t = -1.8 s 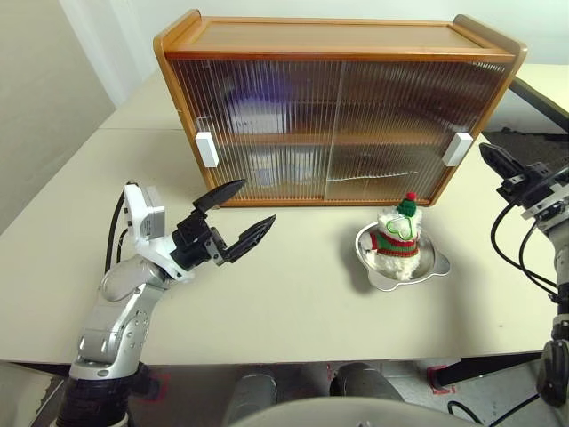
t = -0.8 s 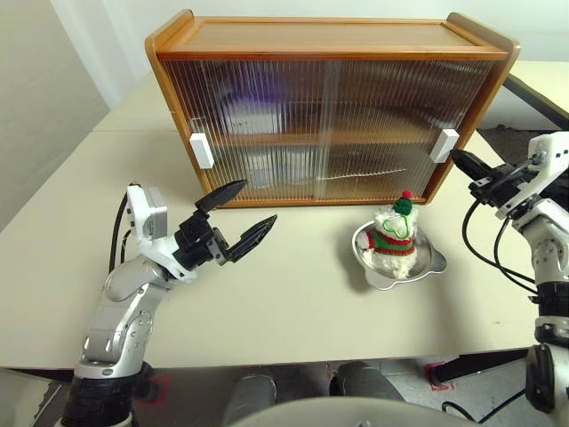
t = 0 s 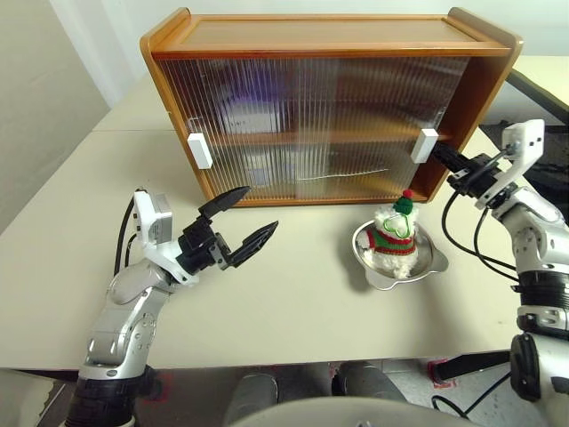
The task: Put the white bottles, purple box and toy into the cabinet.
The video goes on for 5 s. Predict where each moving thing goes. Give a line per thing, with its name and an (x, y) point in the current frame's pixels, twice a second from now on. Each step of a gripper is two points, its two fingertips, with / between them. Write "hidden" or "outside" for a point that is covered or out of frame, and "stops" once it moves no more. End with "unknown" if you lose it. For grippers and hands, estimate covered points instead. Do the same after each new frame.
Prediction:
ribbed glass sliding door with white handle: (367, 124) (334, 124) (301, 124) (283, 125) stops
white plush toy with green hat and sweater: (391, 239) (391, 239) (391, 239) (397, 242) (399, 243) (400, 243) (399, 243) (399, 244) (398, 244) (402, 243) (423, 187)
left gripper: (250, 187)/(278, 222) (249, 186)/(278, 220) (249, 185)/(278, 218) (248, 185)/(277, 218) (247, 186)/(275, 220) (246, 186)/(274, 220) (247, 183)/(275, 218) (251, 182)/(279, 216) (259, 185)/(286, 221) (263, 186)/(289, 223) (264, 186)/(290, 223)
right gripper: (430, 147)/(434, 143) (399, 146)/(403, 142) (369, 146)/(372, 141) (360, 146)/(364, 141) (419, 218)/(424, 200) (428, 249)/(437, 228) (408, 251)/(422, 234) (392, 248)/(407, 235) (389, 244)/(403, 234) (395, 240)/(406, 233) (420, 185)/(427, 181)

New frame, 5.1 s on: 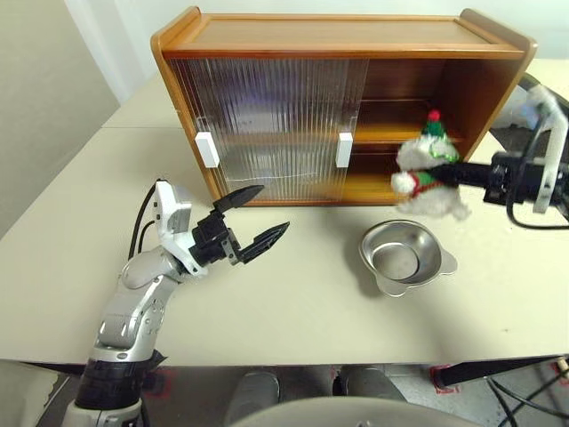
white plush toy with green hat and sweater: (429, 173) (404, 116) (404, 109) (405, 102) (399, 97) (389, 94) (394, 99) (393, 103) stops
steel bowl with two tabs: (404, 256) (401, 255) (400, 255) (399, 254) (399, 254) (400, 255) (404, 256) (404, 256) (404, 256) (401, 254) (395, 242)
right gripper: (426, 172)/(432, 168) (404, 112)/(410, 109) (404, 105)/(411, 102) (404, 98)/(411, 94) (403, 97)/(413, 90) (406, 111)/(419, 101) (442, 184)/(454, 175) (456, 243)/(467, 240) (440, 253)/(446, 253) (429, 258)/(432, 260) (426, 247)/(428, 249)

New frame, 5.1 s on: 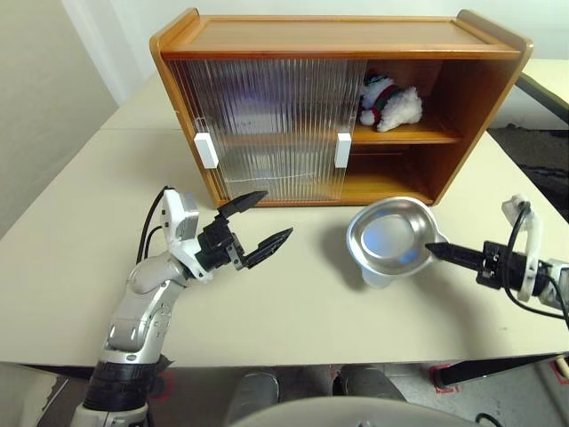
steel bowl with two tabs: (394, 239) (380, 197) (383, 182) (383, 165) stops
right gripper: (425, 245)/(428, 246) (405, 207)/(407, 210) (405, 193)/(408, 196) (402, 175)/(405, 178) (399, 174)/(402, 177) (396, 170)/(398, 177) (362, 170)/(366, 172) (333, 161)/(337, 162) (303, 153)/(307, 151) (318, 146)/(321, 144) (325, 146)/(329, 143)

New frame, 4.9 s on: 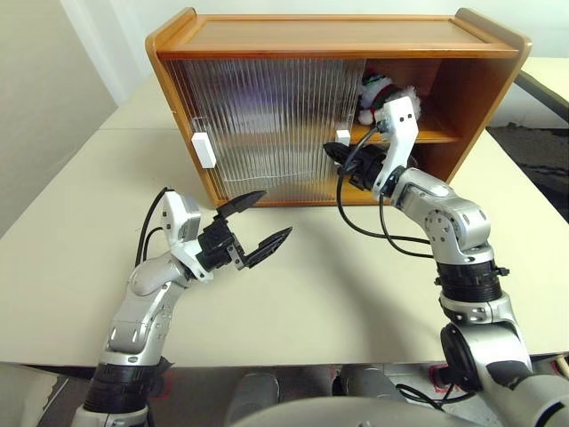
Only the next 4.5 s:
ribbed glass sliding door with white handle: (281, 125) (289, 125) (306, 125) (336, 124) (369, 123) (395, 123) (406, 123) (411, 122) (407, 123) (406, 124)
left gripper: (267, 191)/(293, 227) (268, 191)/(293, 228) (271, 191)/(297, 227) (271, 191)/(298, 227) (271, 191)/(298, 227) (271, 191)/(298, 227) (264, 191)/(290, 227) (245, 191)/(273, 224) (161, 199)/(199, 213) (103, 203)/(148, 205)
right gripper: (323, 146)/(326, 143) (334, 145)/(338, 142) (350, 144)/(353, 142) (376, 144)/(380, 141) (405, 143)/(409, 141) (428, 143)/(432, 141) (426, 149)/(430, 147) (399, 163)/(403, 160) (455, 186)/(467, 179) (490, 196)/(515, 190)

